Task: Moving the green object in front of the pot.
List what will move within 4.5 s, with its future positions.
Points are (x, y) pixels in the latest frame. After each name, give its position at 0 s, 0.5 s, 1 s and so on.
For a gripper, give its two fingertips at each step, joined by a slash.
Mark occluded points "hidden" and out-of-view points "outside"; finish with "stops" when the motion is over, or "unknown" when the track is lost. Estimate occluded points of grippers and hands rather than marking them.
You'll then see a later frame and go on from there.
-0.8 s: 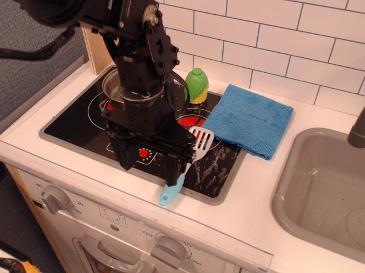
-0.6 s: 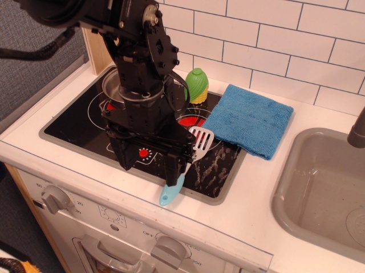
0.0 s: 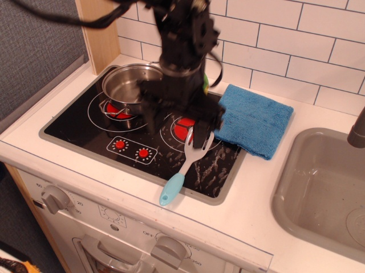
green and yellow toy corn: (196, 86) (195, 86) (194, 85) (202, 88) (169, 65) (105, 90) (64, 111) (66, 117) stops
black robot gripper: (153, 133)/(198, 147) (172, 82)/(209, 93) (174, 81)/(208, 89) (187, 88)/(215, 95) (158, 68)/(183, 73) (93, 93)/(120, 99) (50, 114)/(79, 120) (52, 116)/(85, 122) (59, 92)/(94, 102) (67, 84)/(102, 98)

